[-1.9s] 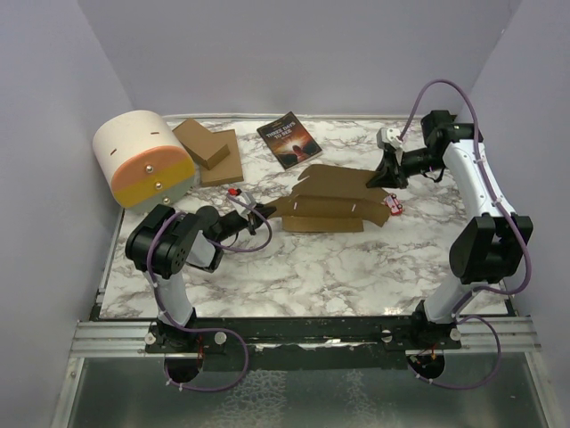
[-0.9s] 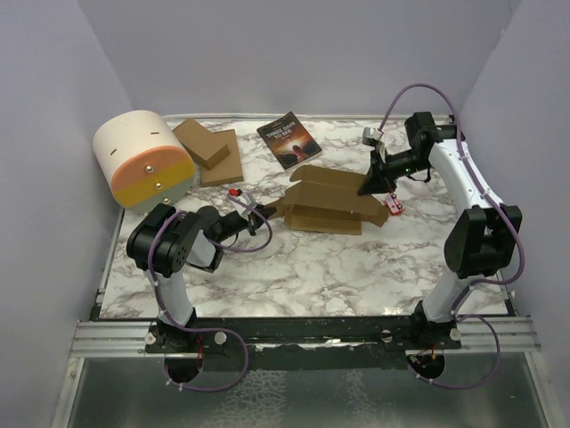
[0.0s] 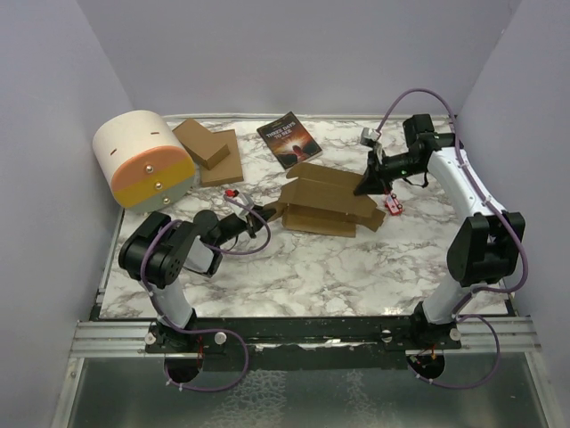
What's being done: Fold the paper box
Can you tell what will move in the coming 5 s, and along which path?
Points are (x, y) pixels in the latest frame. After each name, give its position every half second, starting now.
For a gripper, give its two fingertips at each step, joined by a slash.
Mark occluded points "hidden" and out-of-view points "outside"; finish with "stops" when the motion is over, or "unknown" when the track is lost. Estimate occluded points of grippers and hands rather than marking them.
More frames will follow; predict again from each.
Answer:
robot's left gripper: (276, 209)/(276, 210) (280, 212)/(280, 213) (279, 216)/(280, 217) (258, 199)/(276, 211) (259, 213)/(272, 217) (271, 211)/(276, 212) (265, 205)/(265, 205) (277, 209)/(279, 209) (275, 219)/(281, 219) (279, 222)/(284, 222) (284, 227)/(289, 226)
robot's right gripper: (354, 193)/(354, 191) (353, 195)/(353, 194) (353, 199)/(353, 198) (361, 179)/(362, 177) (362, 177)/(362, 176) (361, 178)/(362, 177) (360, 180)/(361, 179) (360, 181)/(360, 180) (360, 183)/(360, 181) (359, 184)/(359, 183) (358, 188)/(358, 186)

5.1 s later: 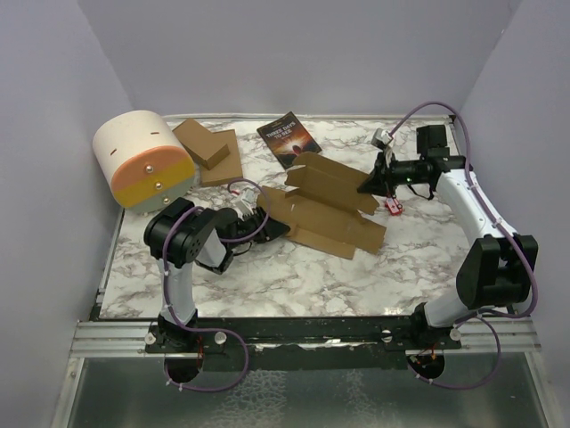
unfolded brown cardboard box: (325, 205) (328, 210) (329, 210) (329, 210) (328, 209) (325, 206) (331, 194) (335, 184) (336, 185) (338, 185) (335, 190)
robot's left gripper: (285, 227)/(289, 227) (287, 231)/(292, 229) (288, 233)/(293, 229) (291, 231)/(292, 230) (290, 232)/(292, 230) (272, 217)/(281, 219) (235, 167)/(260, 178) (269, 155)/(276, 167) (282, 171)/(284, 182) (295, 179)/(295, 190) (304, 177)/(304, 190)
robot's right gripper: (358, 189)/(359, 188) (360, 194)/(361, 193) (364, 195)/(365, 193) (364, 193)/(364, 192) (362, 194)/(363, 193) (367, 189)/(367, 188) (370, 178)/(371, 176) (375, 171)/(375, 169) (375, 174)/(376, 172) stops

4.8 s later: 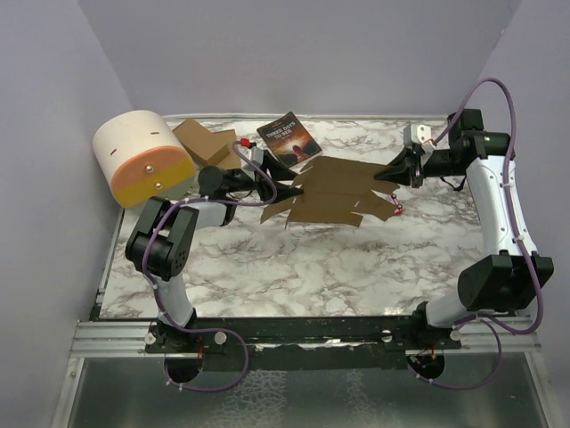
unfolded brown cardboard box: (336, 191) (335, 188) (335, 192) (336, 189) (337, 185) (337, 185) (337, 187) (321, 177) (323, 177) (328, 178) (330, 178)
robot's left gripper: (302, 177)/(302, 189) (306, 179)/(306, 179) (290, 172)/(293, 193) (251, 154)/(269, 178) (280, 142)/(298, 167) (300, 151)/(314, 168) (315, 163)/(315, 163) (298, 156)/(298, 157) (292, 159)/(293, 159) stops
robot's right gripper: (375, 176)/(375, 174) (374, 176)/(374, 174) (374, 176)/(374, 174) (373, 172)/(373, 170) (372, 173)/(372, 171) (372, 173)/(372, 171) (373, 173)/(373, 171) (373, 183)/(376, 162) (392, 180)/(395, 172) (381, 178)/(383, 170) (374, 182)/(376, 172)

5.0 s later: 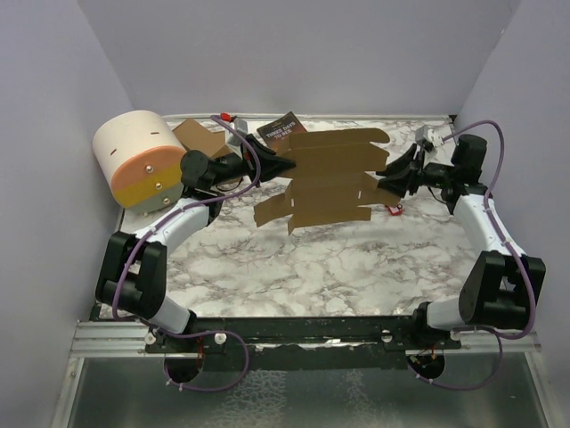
unfolded brown cardboard box: (330, 178) (331, 181) (335, 184) (337, 185) (332, 179) (330, 175) (329, 170) (328, 171) (328, 176) (327, 188) (332, 193)
robot's left gripper: (295, 161)/(295, 162) (297, 163)/(297, 163) (300, 165)/(300, 165) (300, 165)/(300, 165) (292, 162)/(292, 162) (291, 163)/(291, 164) (288, 155)/(288, 156) (293, 154)/(293, 154) (288, 156)/(288, 157) (291, 169)/(291, 169) (306, 176)/(306, 177)
robot's right gripper: (373, 182)/(376, 172) (368, 192)/(369, 178) (366, 190)/(366, 181) (367, 188)/(367, 187) (380, 186)/(382, 161) (384, 197)/(392, 175) (386, 193)/(388, 190) (372, 203)/(373, 199) (378, 205)/(383, 186) (390, 191)/(398, 157) (378, 184)/(384, 151)

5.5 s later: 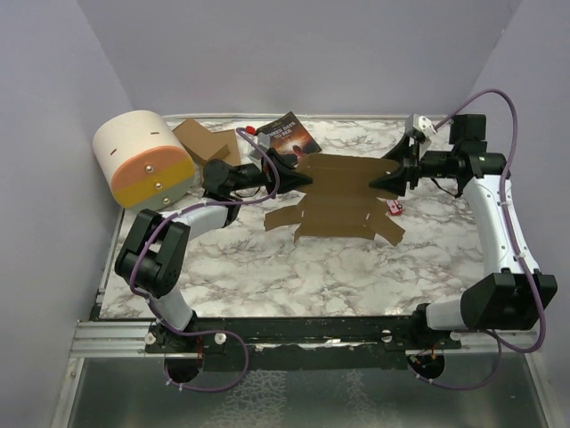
unfolded brown cardboard box: (338, 196) (338, 197) (339, 195) (341, 192) (345, 180) (346, 186) (350, 207) (347, 215) (346, 213) (346, 211) (345, 219)
robot's left gripper: (312, 178)/(312, 178) (312, 178)/(312, 178) (311, 178)/(311, 178) (265, 170)/(273, 183) (233, 172)/(250, 180) (237, 183)/(251, 188) (244, 185)/(256, 190) (247, 193)/(256, 197) (267, 198)/(276, 205) (273, 194)/(277, 196) (275, 199)/(279, 201)
robot's right gripper: (369, 183)/(371, 166) (367, 182)/(368, 175) (368, 179)/(369, 177) (375, 176)/(375, 175) (381, 163)/(382, 162) (378, 170)/(379, 169) (374, 189)/(374, 188) (375, 189)/(376, 187) (374, 189)/(375, 188) (374, 191)/(375, 189) (373, 208)/(374, 206)

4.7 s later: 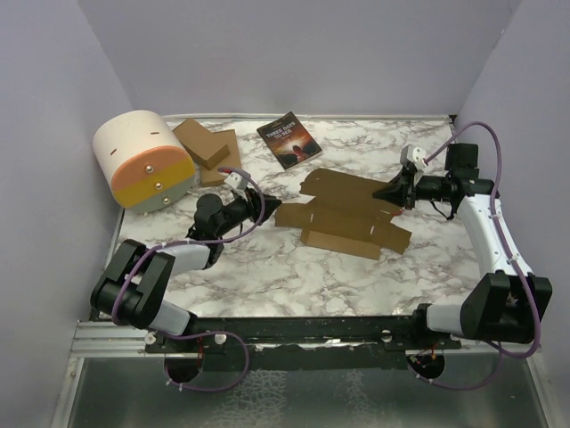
unfolded brown cardboard box: (345, 214) (345, 223) (345, 226) (345, 221) (345, 214) (343, 214) (342, 227) (343, 232) (346, 221) (346, 219) (346, 211)
robot's left gripper: (276, 197)/(280, 199) (278, 201)/(282, 203) (267, 214)/(282, 222) (289, 227)/(290, 227) (288, 215)/(288, 215) (288, 213)/(288, 213) (286, 211)/(289, 215) (274, 202)/(285, 211) (268, 202)/(283, 213) (284, 206)/(291, 213) (292, 207)/(292, 207)
robot's right gripper: (374, 194)/(374, 192) (373, 210)/(373, 208) (374, 207)/(374, 205) (373, 207)/(374, 205) (372, 198)/(372, 197) (369, 204)/(369, 202) (368, 209)/(368, 208) (369, 209)/(369, 208) (374, 192)/(374, 190) (373, 197)/(374, 195) (372, 198)/(373, 196)

